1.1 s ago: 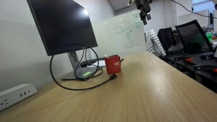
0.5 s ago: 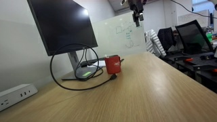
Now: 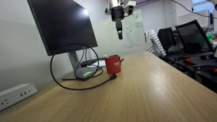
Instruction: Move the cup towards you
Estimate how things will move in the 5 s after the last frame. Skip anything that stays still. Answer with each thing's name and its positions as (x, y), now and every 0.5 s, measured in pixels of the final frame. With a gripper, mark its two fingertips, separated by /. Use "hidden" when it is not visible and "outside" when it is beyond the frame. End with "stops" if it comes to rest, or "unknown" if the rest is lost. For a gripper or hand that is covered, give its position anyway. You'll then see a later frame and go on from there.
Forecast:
red mug: (113, 65) (113, 65) (113, 65) (113, 63) (113, 62) (118, 59) (129, 60) (144, 64) (142, 65) (144, 65) (144, 65)
gripper: (121, 39)/(121, 38) (118, 48)/(117, 49) (116, 56)/(114, 57) (114, 63)/(115, 63) (113, 63)/(114, 63) (112, 59)/(112, 59) (125, 62)/(127, 62) (136, 66)/(137, 66) (131, 66)/(133, 66) (131, 66)/(138, 66) (128, 47)/(146, 43)

